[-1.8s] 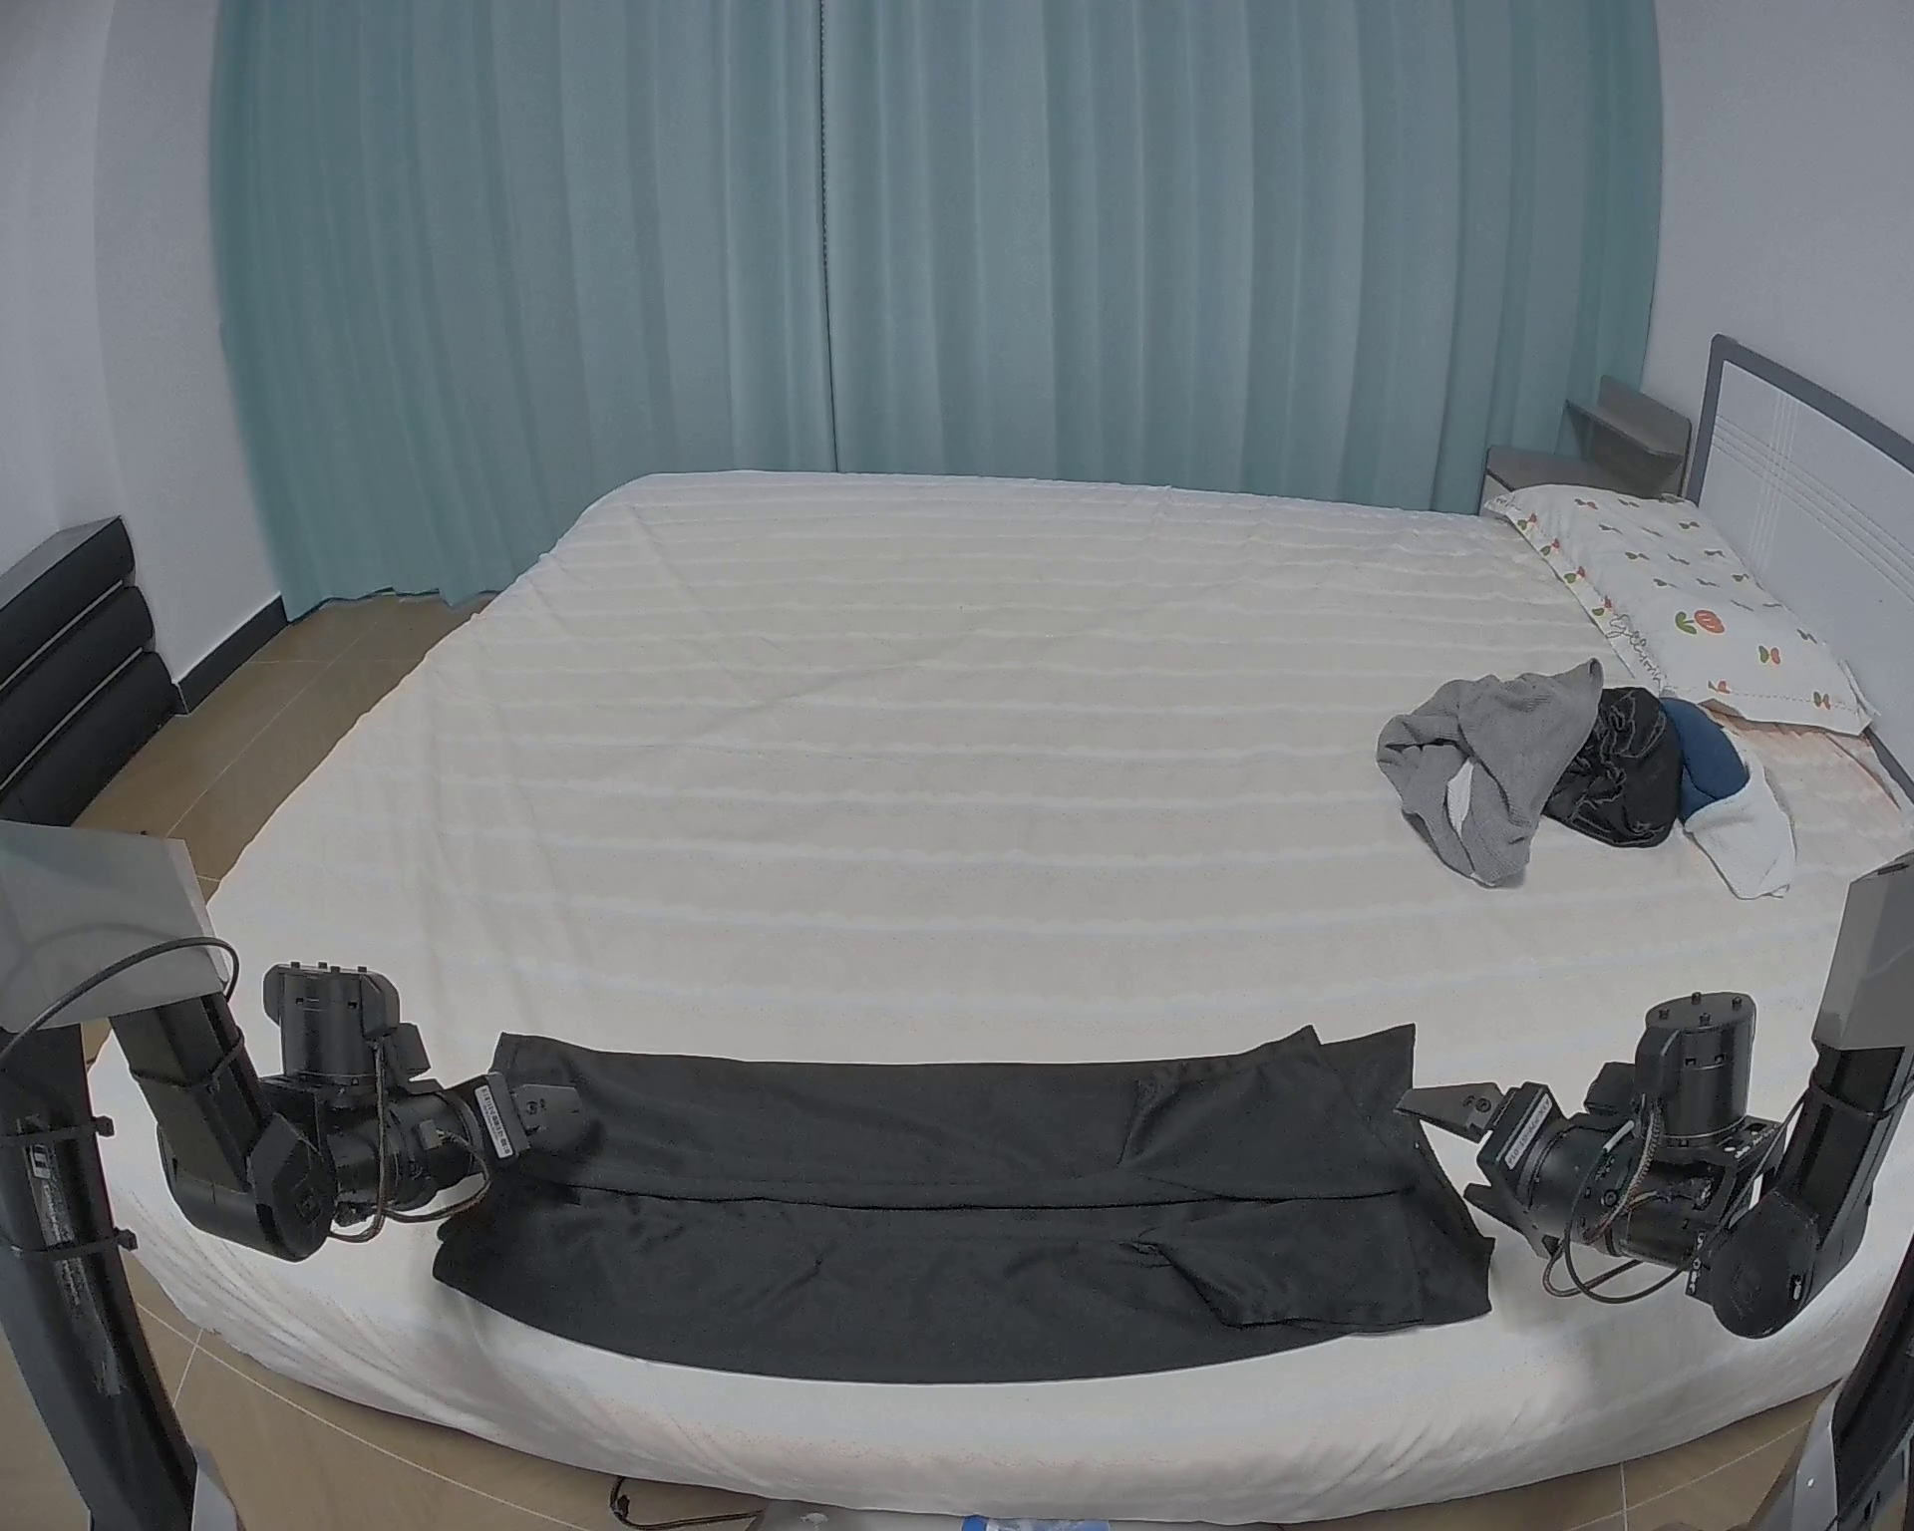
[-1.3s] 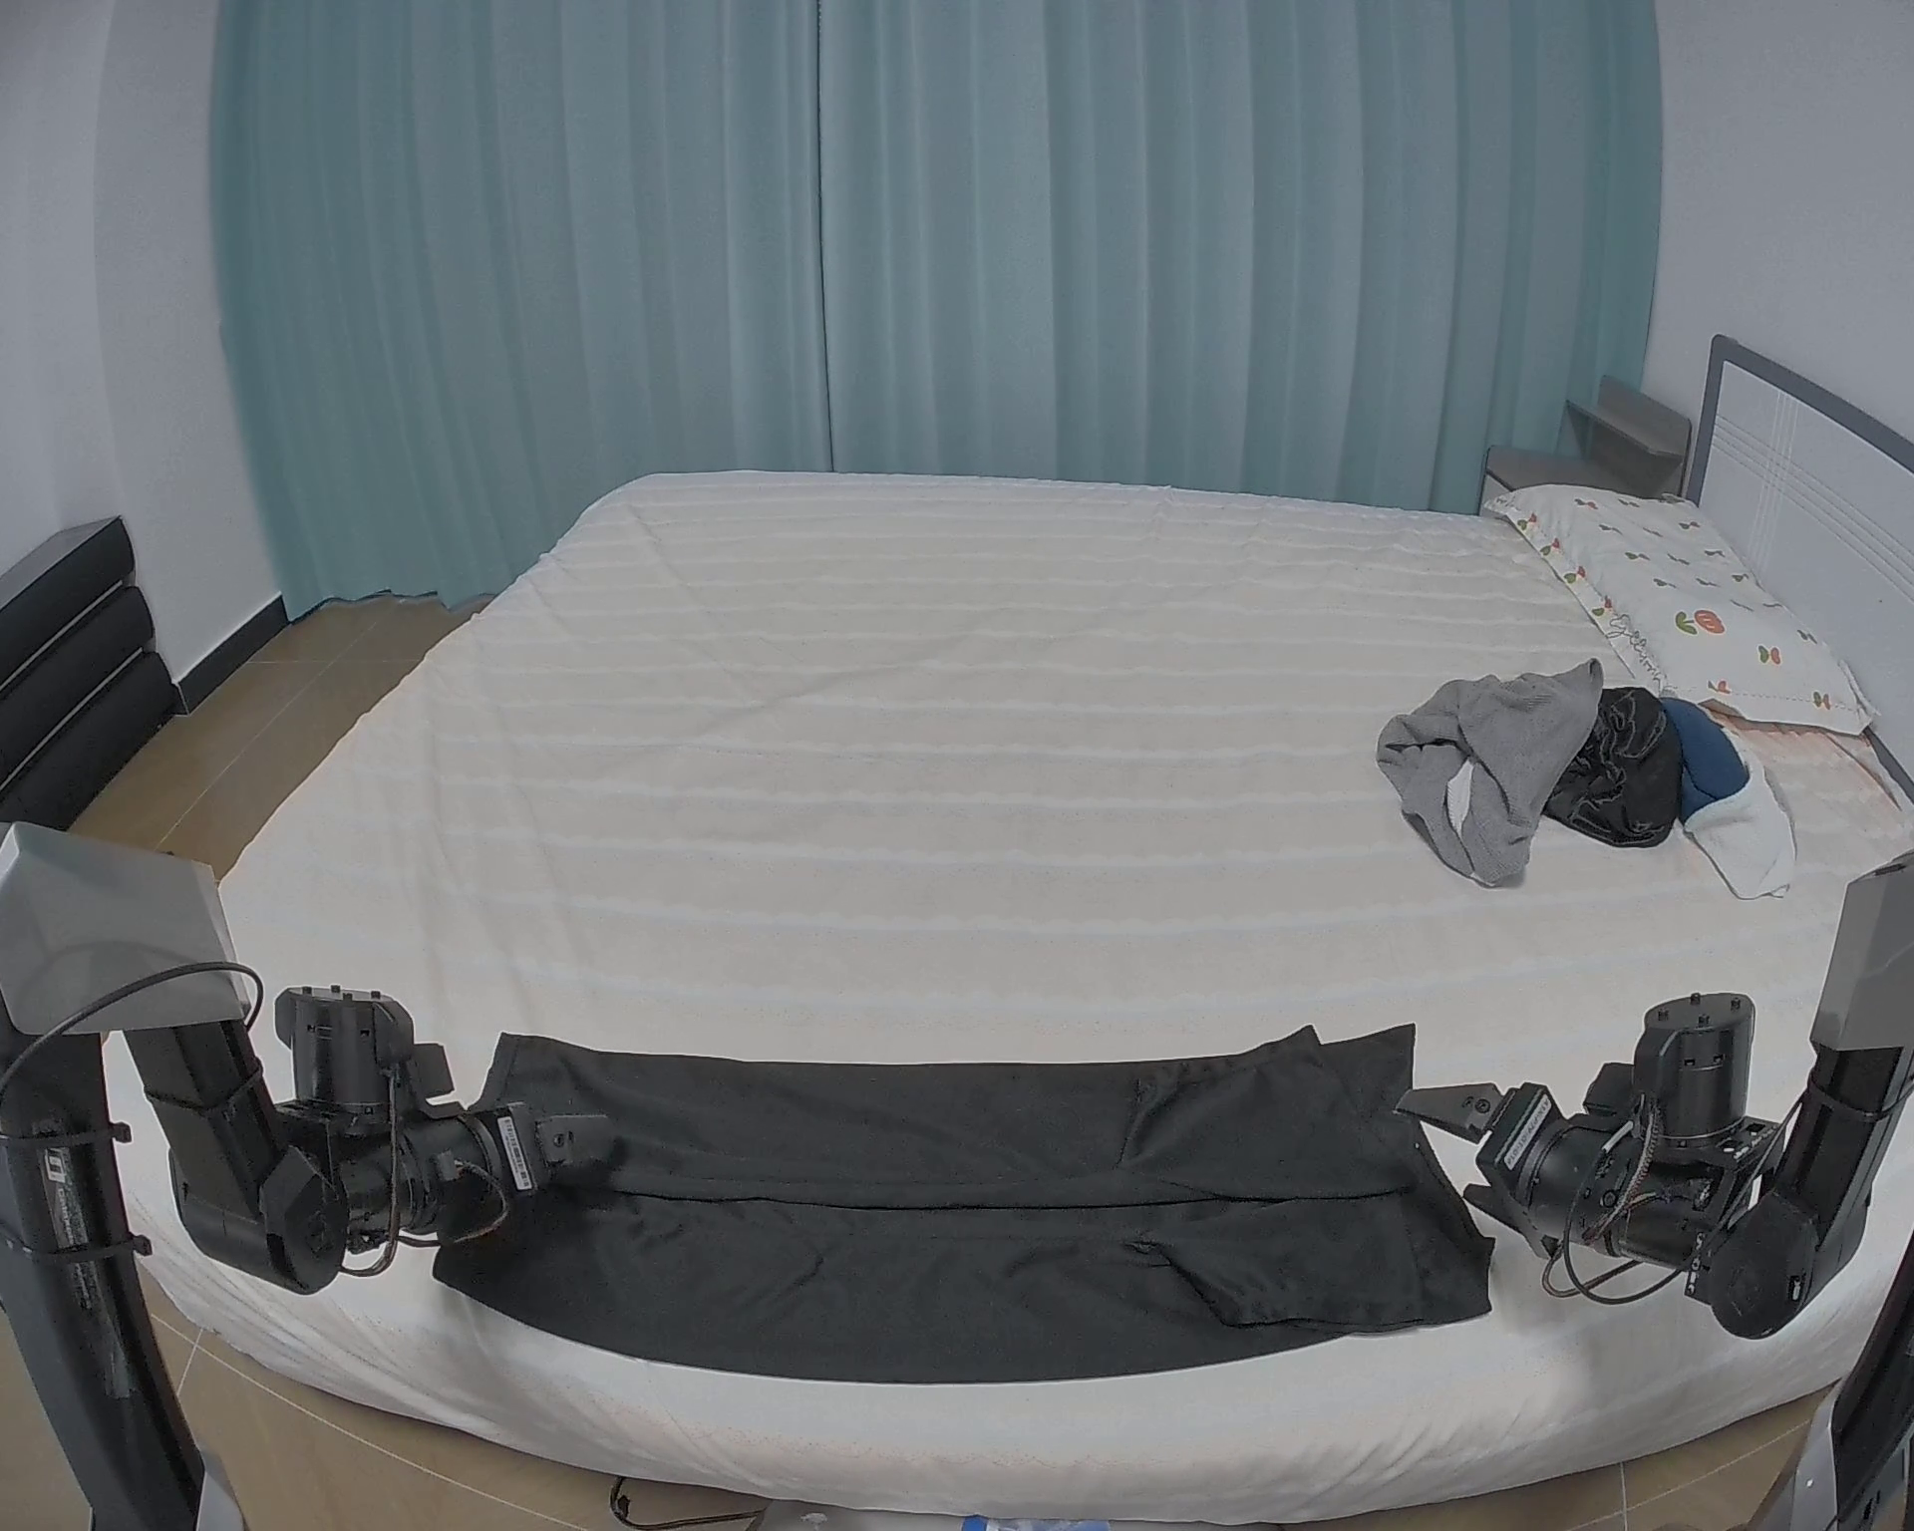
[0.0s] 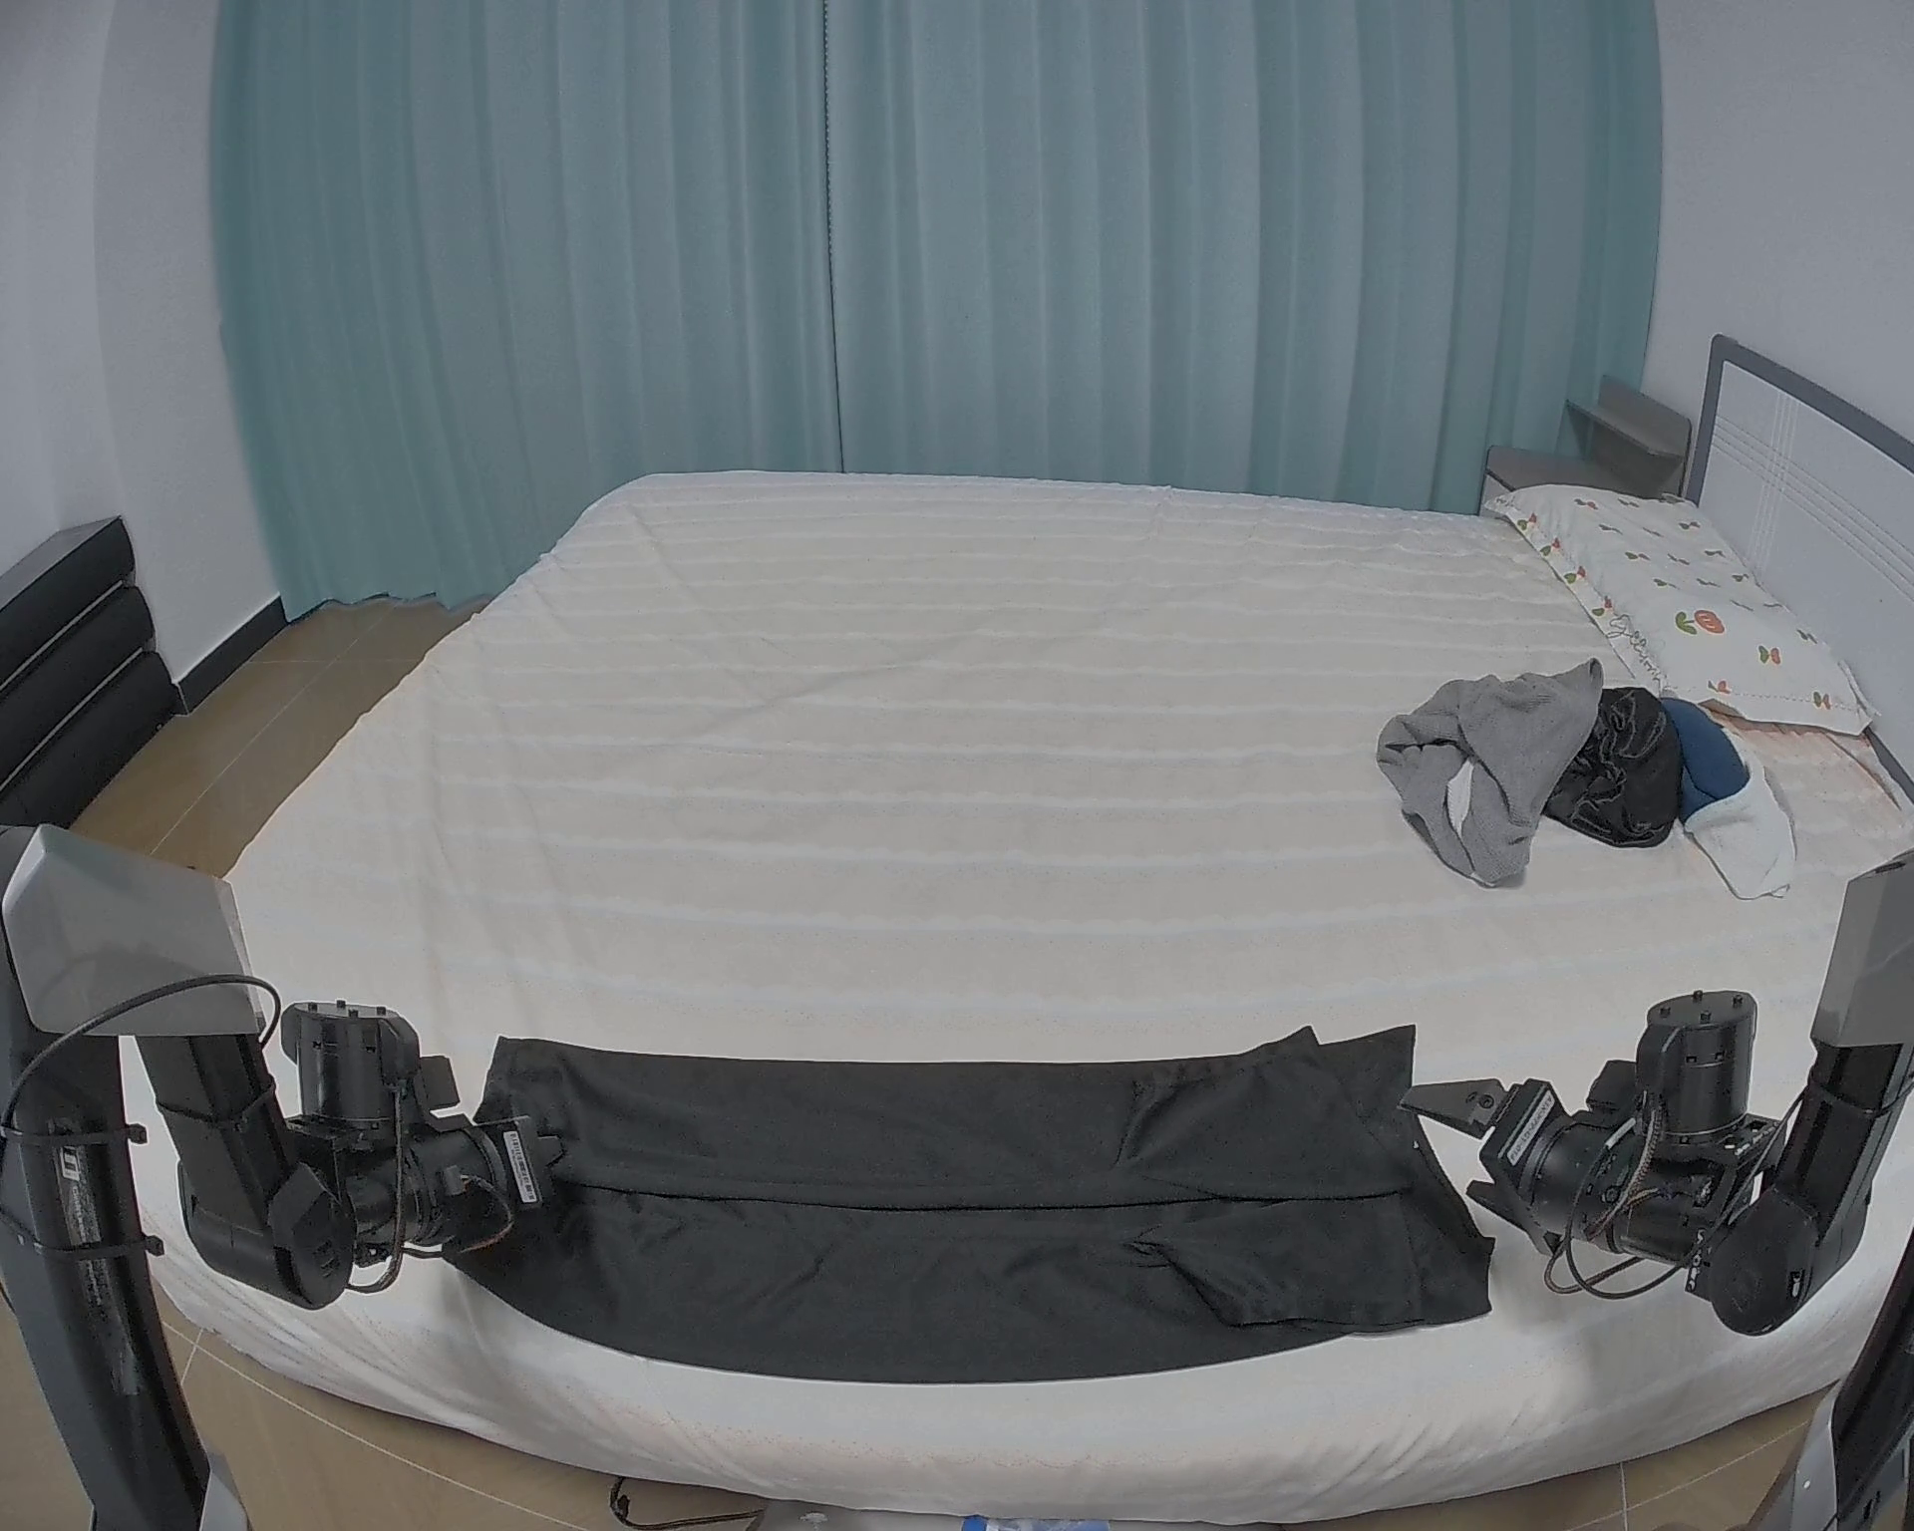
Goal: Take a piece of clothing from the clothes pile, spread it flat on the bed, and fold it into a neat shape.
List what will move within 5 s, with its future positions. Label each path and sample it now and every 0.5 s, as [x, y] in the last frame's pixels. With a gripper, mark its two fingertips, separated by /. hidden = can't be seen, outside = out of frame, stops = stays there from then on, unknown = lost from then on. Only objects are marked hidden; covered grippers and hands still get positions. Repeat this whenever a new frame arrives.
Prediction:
black trousers: [966, 1205] [966, 1181] [964, 1164] [960, 1160] [924, 1163] [863, 1164] [798, 1168] [795, 1175] [793, 1172] [797, 1138] [802, 1103]
robot's left gripper: [544, 1150]/[554, 1149] [542, 1136]/[551, 1135] [543, 1110]/[552, 1107] [554, 1093]/[563, 1090] [643, 1073]/[654, 1071] [804, 1036]/[816, 1033] [920, 1056]/[942, 1053] [854, 1084]/[1001, 1045] [718, 1131]/[844, 1060] [656, 1153]/[755, 1061] [618, 1127]/[694, 1020]
robot's right gripper: [1411, 1096]/[1472, 1183] [1411, 1096]/[1472, 1184] [1410, 1096]/[1472, 1184] [1411, 1095]/[1472, 1183] [1410, 1096]/[1471, 1184] [1406, 1102]/[1468, 1189] [1403, 1108]/[1466, 1194] [1402, 1113]/[1465, 1198] [1399, 1115]/[1463, 1200] [1343, 1138]/[1422, 1210] [1189, 1105]/[1304, 1160]

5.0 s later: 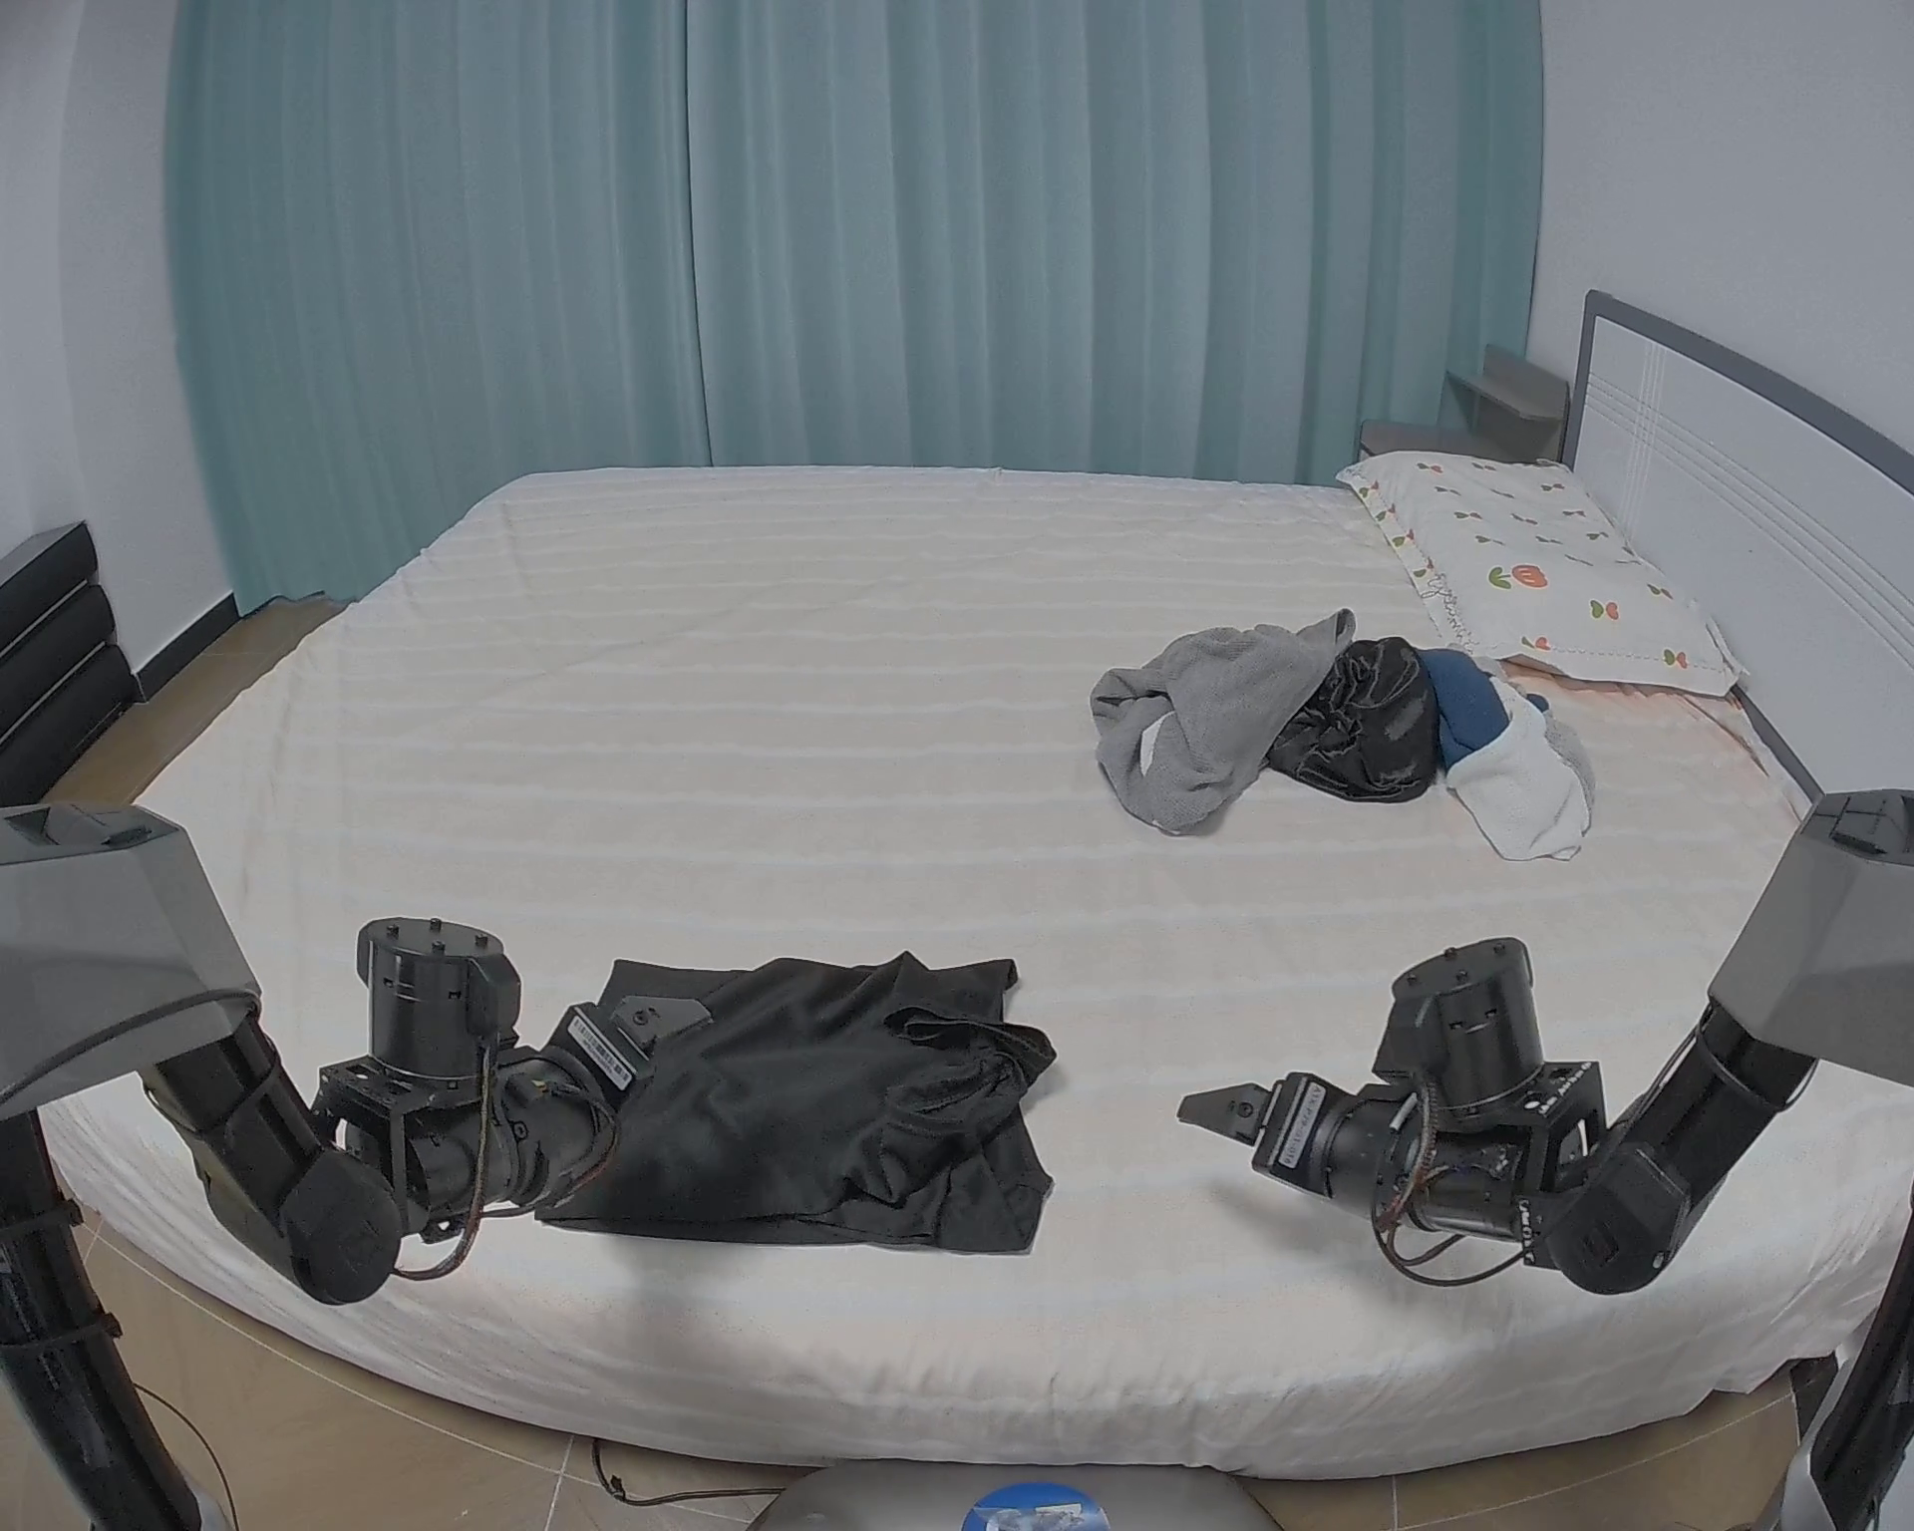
black trousers: [802, 1103] [917, 1104] [1039, 1110] [1068, 1124] [1068, 1124] [1070, 1125] [1076, 1126] [1081, 1127] [1084, 1156] stops
robot's left gripper: [618, 1127]/[694, 1020] [575, 1102]/[635, 991] [577, 1109]/[637, 1000] [575, 1122]/[637, 1015] [577, 1128]/[640, 1021] stops
robot's right gripper: [1189, 1105]/[1304, 1160] [1110, 1090]/[1232, 1141] [1161, 1098]/[1288, 1136] [1275, 1128]/[1401, 1152] [1350, 1126]/[1473, 1140] [1257, 1109]/[1366, 1146] [1347, 1169]/[1353, 1171] [1304, 1132]/[1403, 1157] [1178, 1036]/[1282, 1103] [1126, 1008]/[1225, 1075] [1236, 933]/[1319, 1002]

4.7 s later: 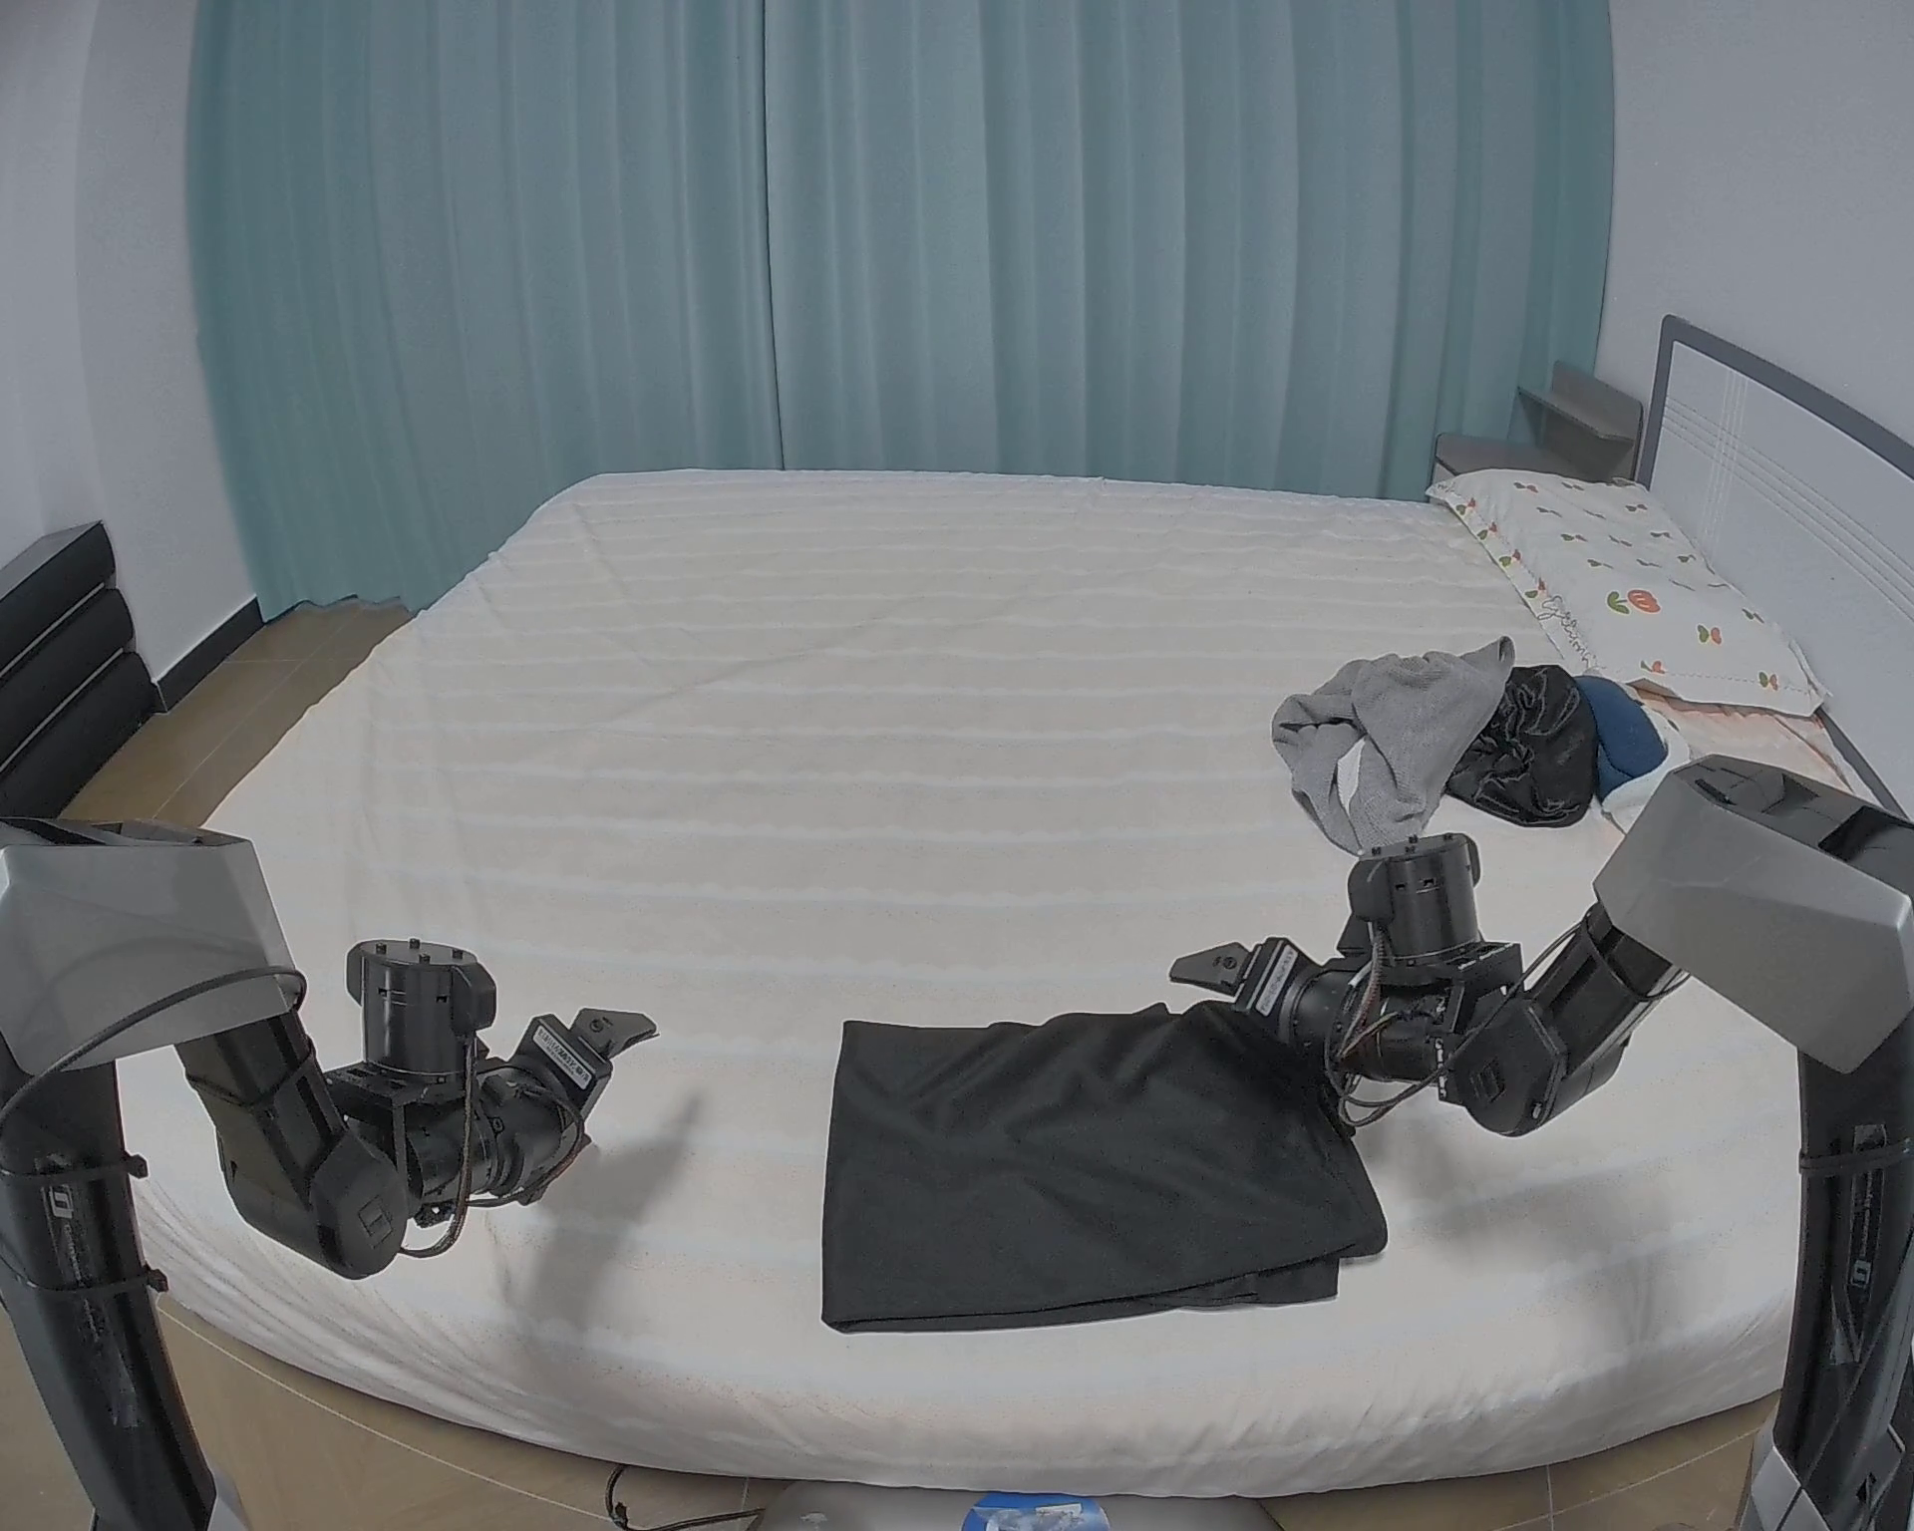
black trousers: [1088, 1166] [1088, 1166] [1088, 1163] [1092, 1160] [1089, 1132] [1086, 1103] [1086, 1095] [1093, 1094] [1095, 1097] [1098, 1117] [1101, 1137]
robot's right gripper: [1180, 967]/[1270, 1037] [1232, 945]/[1313, 1011] [1295, 995]/[1299, 999] [1318, 991]/[1323, 995] [1290, 992]/[1373, 1056] [1323, 1119]/[1405, 1177] [1348, 1143]/[1352, 1147] [1370, 1151]/[1374, 1155] [1376, 1166]/[1381, 1169] [1322, 1027]/[1393, 1098] [1278, 935]/[1344, 1010]

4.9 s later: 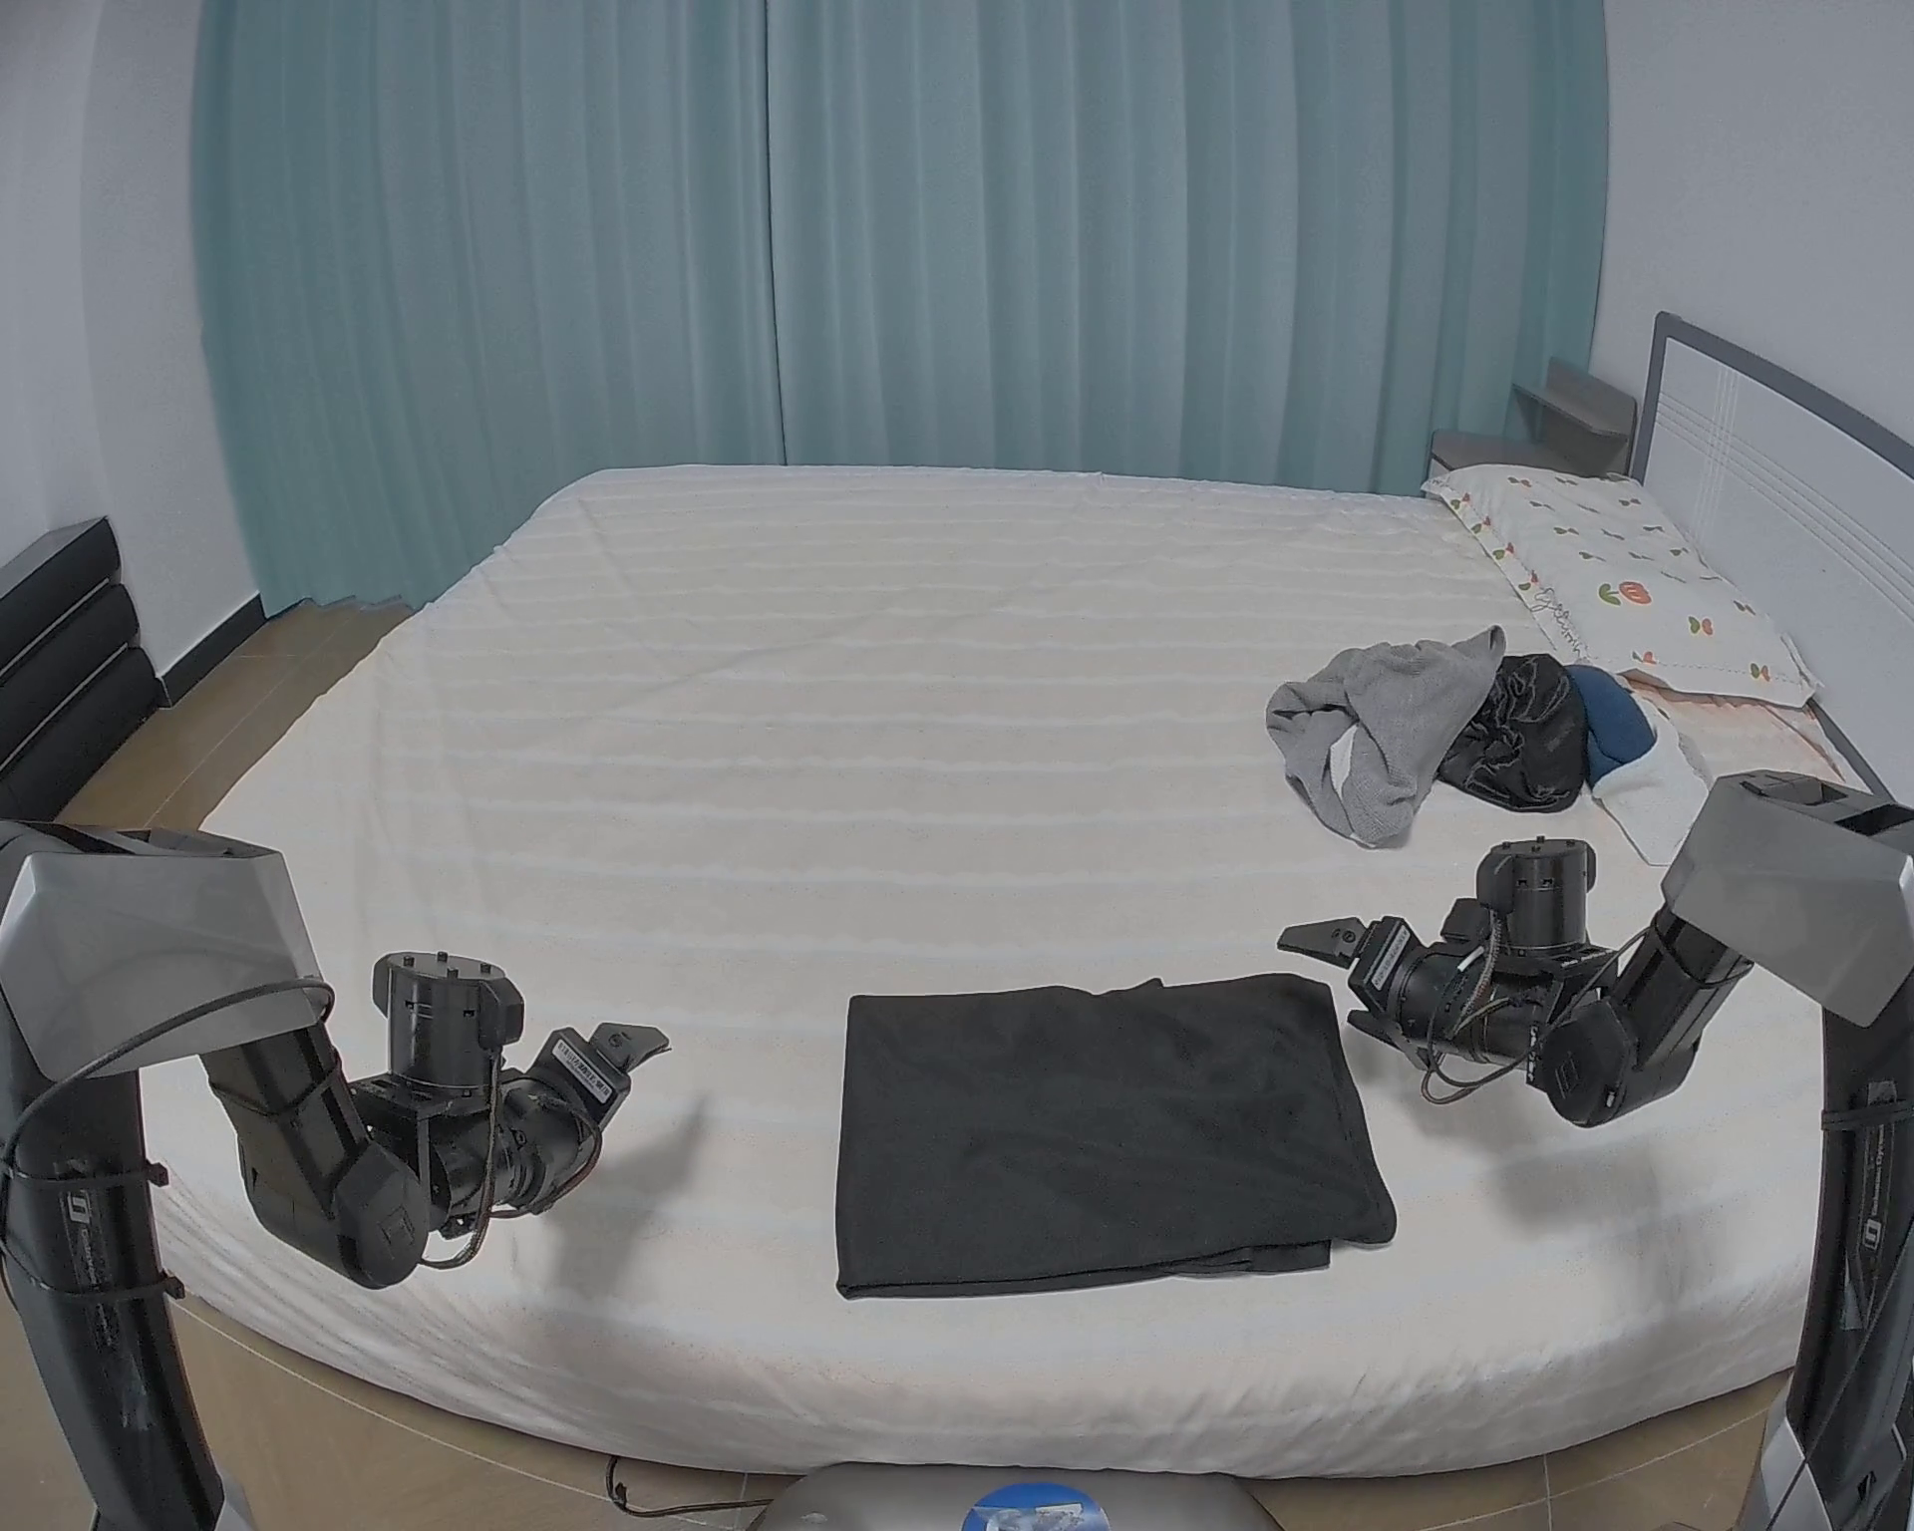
black trousers: [1101, 1136] [1101, 1138] [1101, 1139] [1088, 1140] [1026, 1142] [964, 1144] [939, 1152] stops
robot's left gripper: [590, 1146]/[660, 1046] [590, 1147]/[661, 1047] [590, 1146]/[661, 1046] [590, 1146]/[661, 1046] [607, 1146]/[679, 1046] [622, 1132]/[696, 1032] [633, 1107]/[726, 1034] [656, 1134]/[752, 1066] [715, 1116]/[723, 1110] [705, 1111]/[712, 1106] [696, 1106]/[703, 1102]
robot's right gripper: [1285, 936]/[1351, 1012] [1305, 978]/[1309, 981] [1320, 976]/[1323, 980] [1311, 955]/[1345, 998] [1326, 908]/[1379, 998] [1316, 928]/[1370, 1017] [1309, 940]/[1364, 1029] stops

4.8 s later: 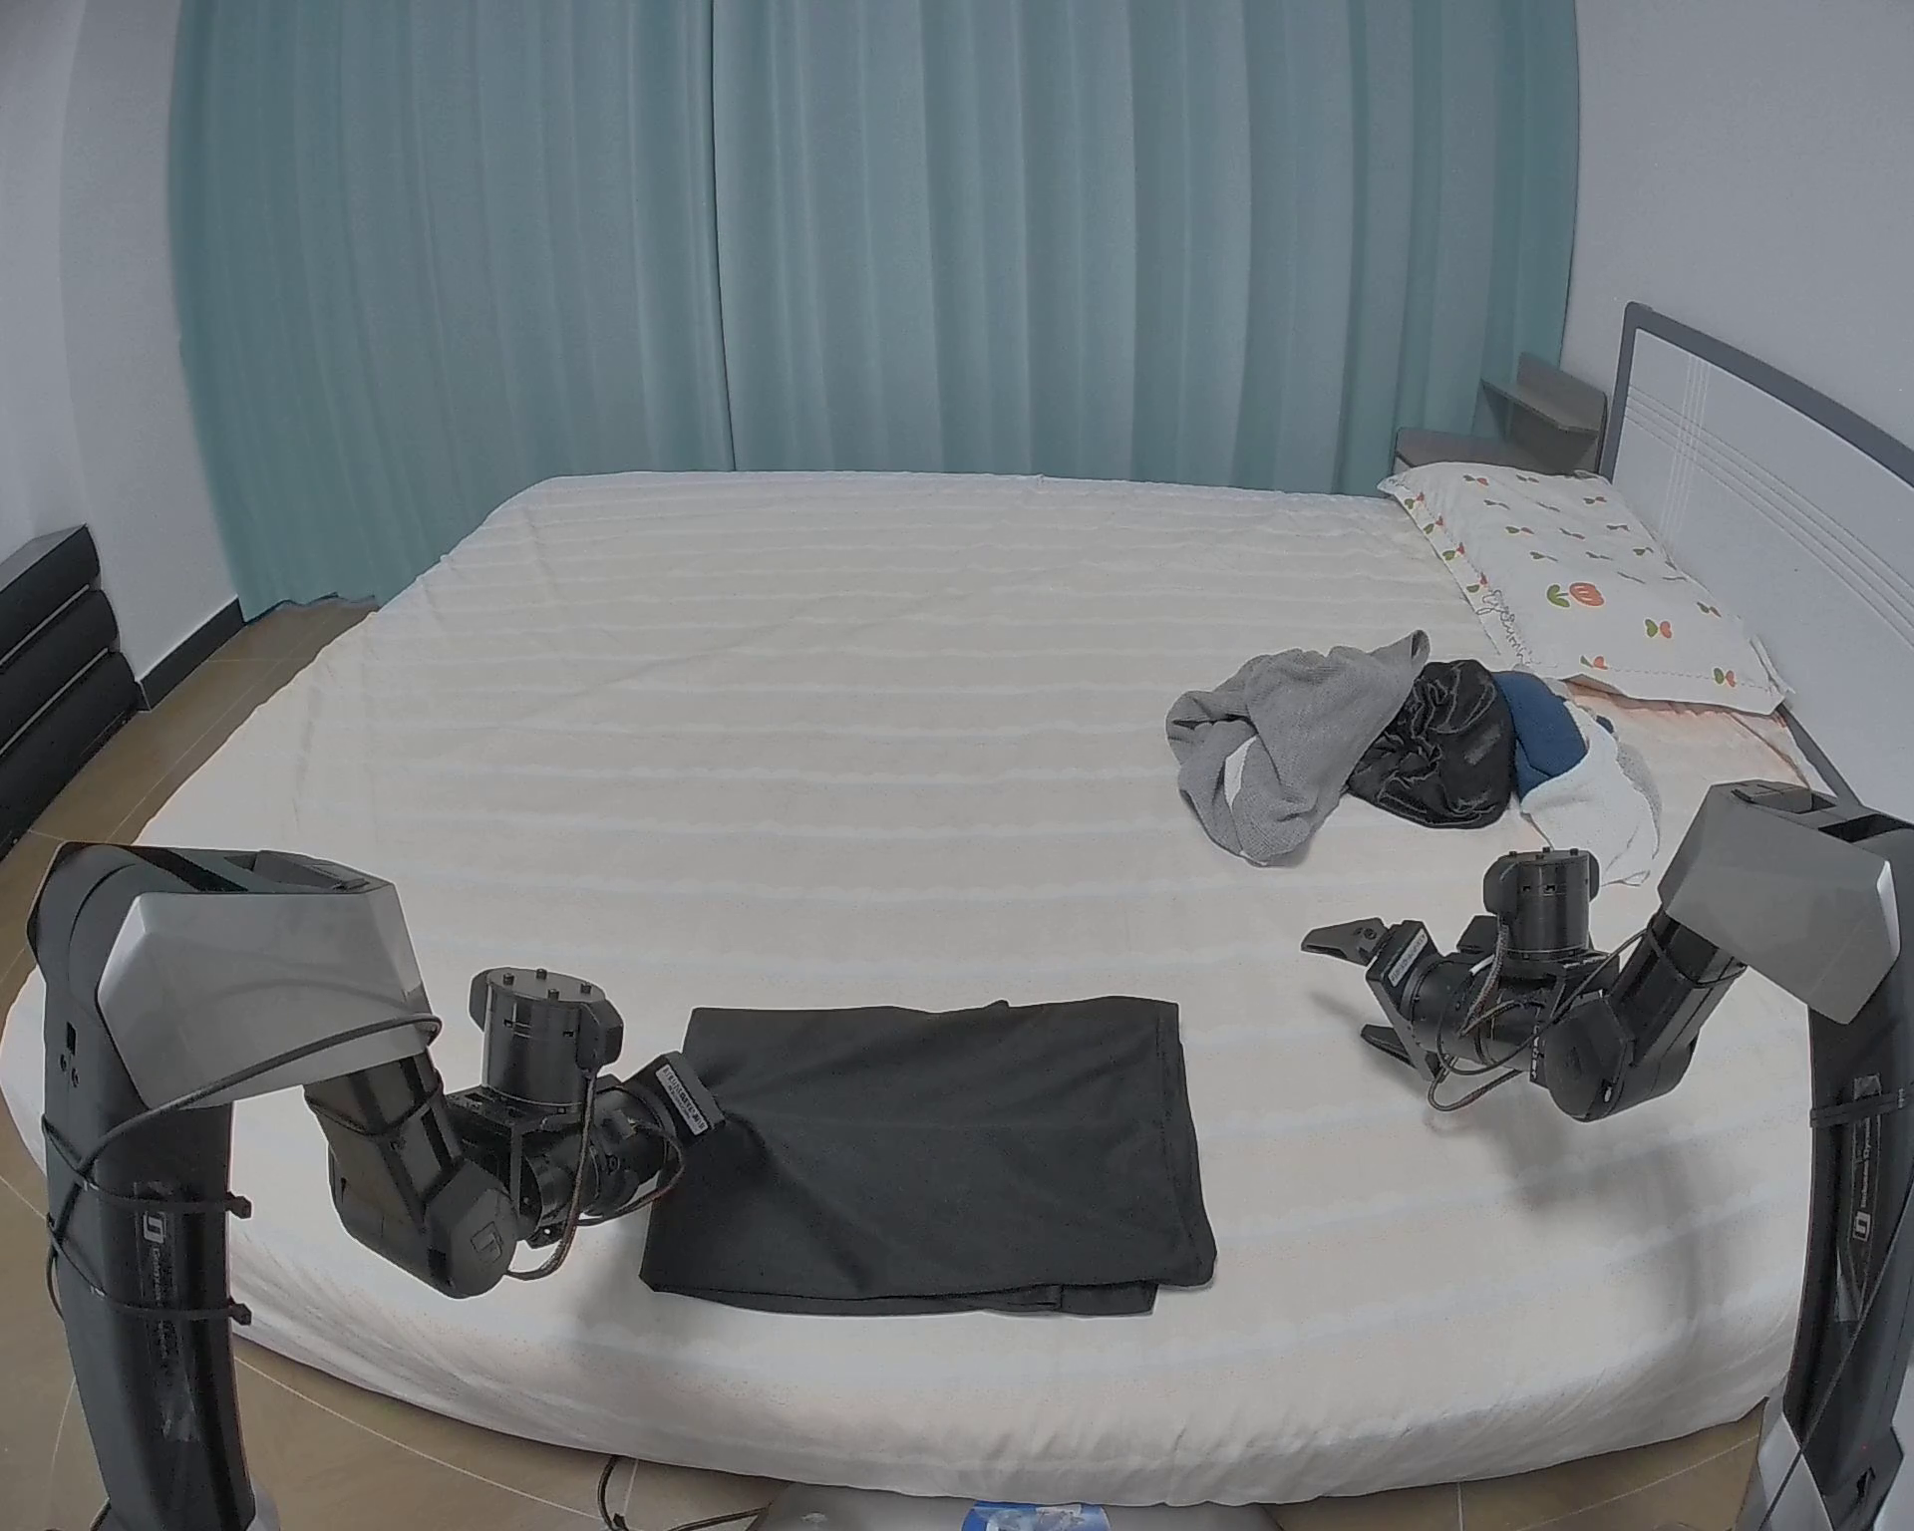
robot's left gripper: [696, 1107]/[703, 1102] [688, 1100]/[696, 1095] [672, 1087]/[679, 1082] [665, 1082]/[672, 1076] [662, 1080]/[668, 1074] [661, 1081]/[668, 1076] [663, 1083]/[669, 1077] [649, 1111]/[682, 1083] [582, 1133]/[663, 1045] [509, 1062]/[582, 959] [352, 939]/[440, 839]
robot's right gripper: [1308, 940]/[1364, 1028] [1308, 942]/[1364, 1030] [1308, 942]/[1363, 1030] [1308, 943]/[1364, 1031] [1308, 943]/[1364, 1031] [1308, 943]/[1364, 1032] [1301, 948]/[1358, 1036] [1300, 948]/[1357, 1036] [1299, 956]/[1364, 1036] [1331, 925]/[1418, 988] [1496, 835]/[1586, 892]

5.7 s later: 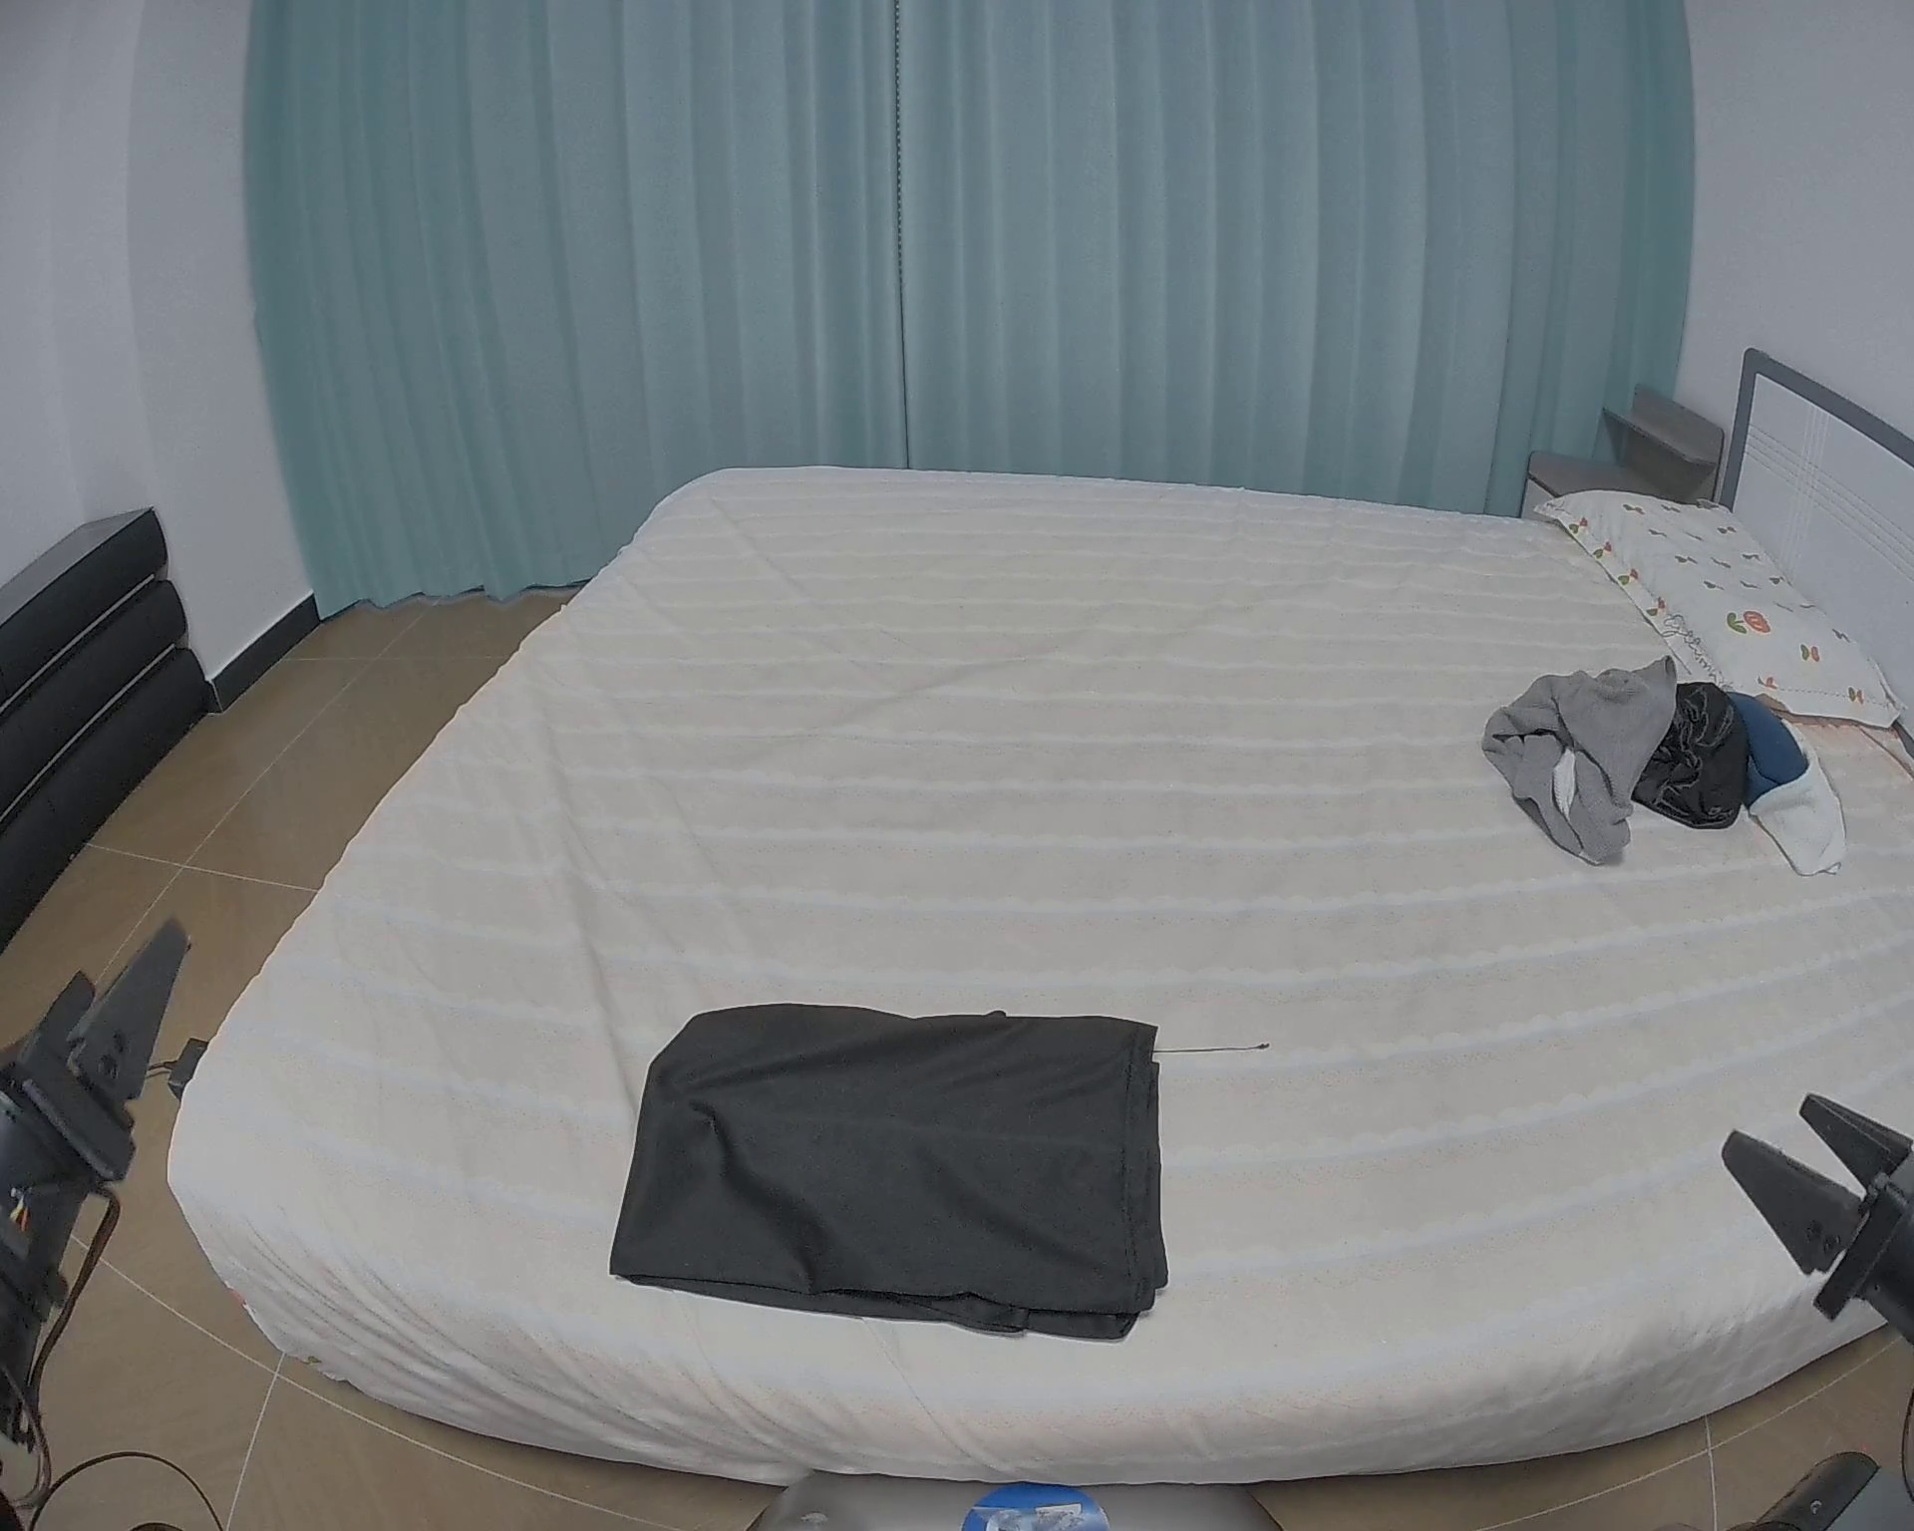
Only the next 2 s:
robot's left gripper: [88, 990]/[176, 939] outside/[65, 1179] outside/[58, 1219] [9, 1215]/[122, 1260] [68, 1268]/[195, 1323]
robot's right gripper: [1733, 1132]/[1805, 1102] [1772, 1311]/[1861, 1211] [1829, 1267]/outside [1796, 1289]/[1900, 1216] [1793, 1292]/[1896, 1221]

